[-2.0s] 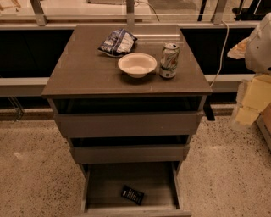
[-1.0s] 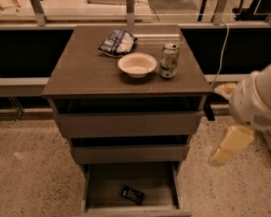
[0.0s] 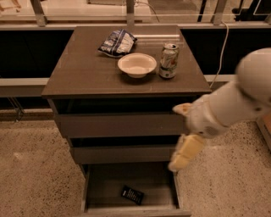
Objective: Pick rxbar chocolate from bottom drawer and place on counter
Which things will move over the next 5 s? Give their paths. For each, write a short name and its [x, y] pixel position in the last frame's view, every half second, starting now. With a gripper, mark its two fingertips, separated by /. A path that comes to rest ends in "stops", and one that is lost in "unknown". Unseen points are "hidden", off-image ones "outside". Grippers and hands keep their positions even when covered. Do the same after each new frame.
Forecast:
robot gripper: [174, 109]/[171, 169] [139, 125]/[134, 179] [128, 134]/[123, 187] [127, 139]/[123, 191] [131, 145]/[130, 196] [134, 149]/[136, 200] [138, 151]/[140, 200] [136, 155]/[136, 202] [134, 161]/[133, 204] [133, 168]/[131, 208] [132, 175]/[127, 214]

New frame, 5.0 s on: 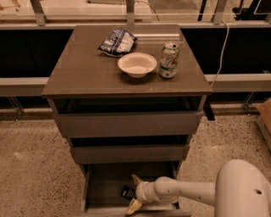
robot gripper: [132, 175]/[127, 214] [129, 183]/[126, 215] [129, 183]/[126, 215] [130, 180]/[126, 215] [132, 177]/[126, 214] [128, 176]/[123, 214] [127, 175]/[121, 214] [130, 177]/[124, 208] [133, 180]/[128, 201] [135, 181]/[130, 201] [137, 182]/[132, 200]

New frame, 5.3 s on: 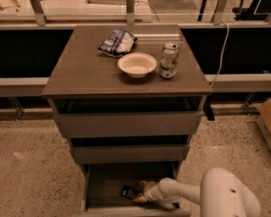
black rxbar chocolate bar: [133, 195] [131, 193] [130, 191] [127, 189] [120, 186] [116, 182] [112, 180] [112, 179] [109, 171] [109, 167] [106, 158]
robot gripper: [138, 183]/[133, 200] [136, 183]/[132, 199] [134, 184]/[131, 197] [130, 183]/[128, 195] [123, 180]/[122, 192] [118, 176]/[118, 188] [113, 174]/[115, 186] [113, 172]/[114, 185] [112, 164]/[113, 178] [111, 161]/[113, 175] [109, 150]/[111, 165]

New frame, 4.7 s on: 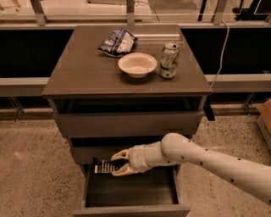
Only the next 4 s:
black rxbar chocolate bar: [108, 166] [105, 154] [98, 139] [90, 113] [89, 82] [93, 71] [91, 69] [90, 70] [91, 73]
robot gripper: [111, 159]/[113, 174] [108, 145]/[110, 160] [101, 129]/[105, 145] [94, 102]/[99, 119] [92, 72]/[95, 88] [96, 63]/[97, 77] [95, 62]/[95, 75] [94, 61]/[93, 74] [94, 58]/[93, 75]

